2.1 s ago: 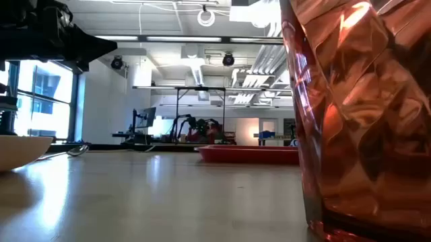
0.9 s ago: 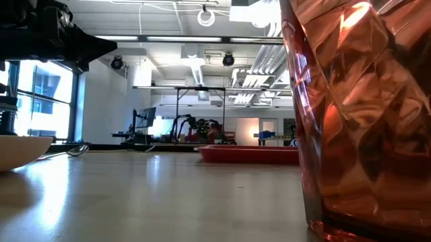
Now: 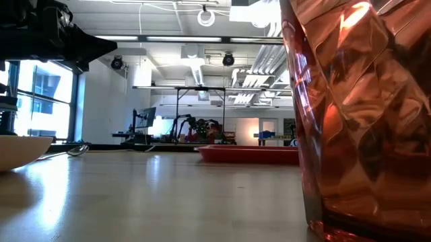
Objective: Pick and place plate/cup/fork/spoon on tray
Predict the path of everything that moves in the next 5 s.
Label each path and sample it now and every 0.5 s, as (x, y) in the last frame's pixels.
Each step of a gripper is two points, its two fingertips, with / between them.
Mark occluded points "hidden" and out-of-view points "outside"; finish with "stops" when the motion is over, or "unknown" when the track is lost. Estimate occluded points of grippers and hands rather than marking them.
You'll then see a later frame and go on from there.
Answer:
robot's left gripper: (118, 47)/(118, 47) (118, 47)/(118, 47) (118, 47)/(118, 47) (119, 52)/(119, 52) (118, 54)/(118, 54) (119, 43)/(119, 43) (126, 44)/(126, 44) (133, 28)/(133, 27) (146, 46)/(148, 35) (156, 21)/(157, 9) (151, 69)/(155, 59)
robot's right gripper: (343, 64)/(343, 64) (343, 64)/(343, 64) (343, 64)/(343, 64) (338, 60)/(338, 60) (335, 62)/(335, 63) (334, 74)/(334, 75) (333, 71)/(334, 82) (334, 58)/(333, 71) (336, 48)/(334, 62) (343, 33)/(342, 45) (327, 55)/(328, 68)

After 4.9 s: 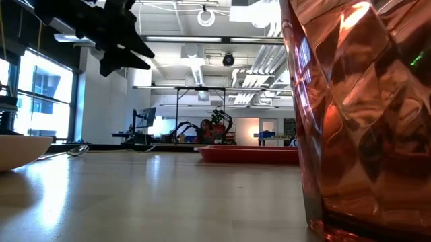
beige plate: (15, 153) (15, 153) (15, 153) (15, 153) (15, 153) (27, 141) (43, 126) (59, 112) (148, 99) (256, 88) (287, 116)
robot's left gripper: (151, 68)/(154, 59) (158, 76)/(160, 66) (135, 102)/(136, 93) (79, 117)/(78, 108) (58, 129)/(49, 121) (26, 155)/(8, 149) (3, 159)/(1, 158) (39, 136)/(39, 135) (156, 106)/(156, 105) (230, 90)/(230, 90) (245, 126)/(245, 126)
robot's right gripper: (330, 54)/(331, 66) (316, 47)/(320, 57) (297, 50)/(302, 60) (275, 59)/(280, 70) (272, 57)/(277, 67) (273, 59)/(278, 69) (273, 60)/(278, 70) (275, 49)/(280, 60) (285, 19)/(288, 31) outside/(290, 11) (295, 3)/(299, 14)

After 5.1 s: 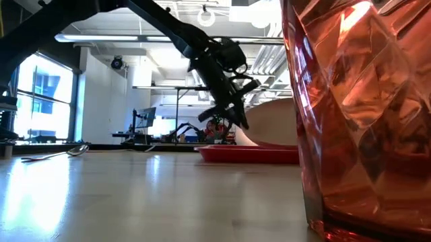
beige plate: (290, 124) (295, 134) (300, 144) stops
robot's left gripper: (246, 130)/(247, 130) (245, 140)/(247, 138) (246, 137)/(252, 133) (234, 110)/(241, 107) (230, 65)/(236, 61) (230, 49)/(235, 44) (212, 36)/(218, 33) (219, 41)/(225, 37) (219, 45)/(225, 41) (201, 52)/(205, 47) (174, 66)/(177, 62)
robot's right gripper: (296, 4)/(300, 15) outside/(305, 8) outside/(306, 7) outside/(306, 7) outside/(305, 8) (301, 1)/(304, 13) (296, 5)/(300, 16) (294, 4)/(298, 16) (302, 43)/(309, 51) (293, 56)/(301, 63) (268, 53)/(275, 62)

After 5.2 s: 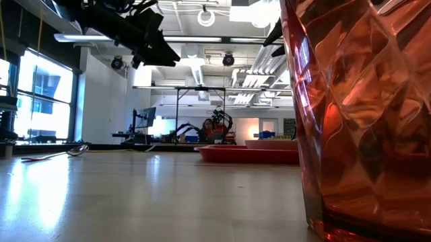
robot's left gripper: (177, 64)/(180, 60) (175, 65)/(178, 61) (172, 64)/(175, 61) (174, 52)/(177, 47) (184, 39)/(187, 32) (185, 37)/(189, 29) (184, 46)/(187, 37) (184, 47)/(188, 38) (216, 49)/(221, 42) (254, 103)/(258, 100) (256, 131)/(259, 129)
robot's right gripper: (265, 52)/(272, 61) (263, 47)/(269, 57) (265, 48)/(272, 57) (261, 45)/(268, 55) (261, 41)/(268, 52) (261, 36)/(268, 48) (262, 36)/(268, 48) (265, 45)/(271, 56) (292, 73)/(301, 78) (310, 72)/(321, 77) (311, 81)/(323, 84)

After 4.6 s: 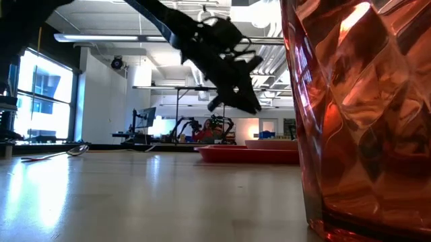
robot's left gripper: (257, 114)/(260, 112) (255, 132)/(258, 130) (241, 78)/(243, 77) (184, 98)/(184, 98) (171, 36)/(172, 35) outside (130, 96)/(136, 92) (115, 106)/(123, 102) (187, 81)/(193, 71) (240, 18)/(246, 1) outside
robot's right gripper: (310, 72)/(321, 76) (311, 85)/(322, 88) (314, 77)/(324, 79) (318, 83)/(328, 85) (320, 81)/(328, 85) (289, 39)/(295, 47) (300, 58)/(308, 61) (272, 39)/(280, 47) (281, 15)/(288, 22) (304, 36)/(311, 39) (331, 49)/(338, 49)

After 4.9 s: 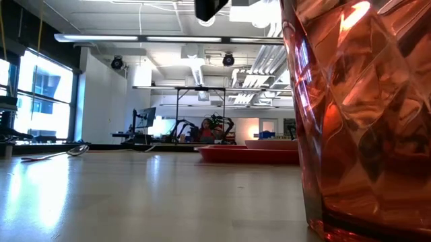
red translucent faceted cup: (374, 111) (374, 111) (374, 111) (327, 105) (279, 99) (273, 63) (227, 91) (217, 105) (223, 122) (226, 130) (228, 130)
robot's left gripper: outside (314, 6)/outside (315, 21)/outside (304, 65)/(326, 33) (284, 88)/(291, 74) (262, 83)/(262, 82) (216, 100)/(216, 100) (210, 106)/(210, 106) (218, 130)/(218, 130) (221, 131)/(224, 131) (227, 99)/(232, 98)
robot's right gripper: (326, 46)/(333, 47) (353, 43)/(360, 47) (369, 21)/(377, 31) (372, 20)/(379, 31) (379, 35)/(386, 41) (361, 38)/(369, 43) (346, 46)/(356, 49) (336, 67)/(349, 68) (331, 72)/(343, 73) (331, 72)/(344, 73) (321, 71)/(333, 73)

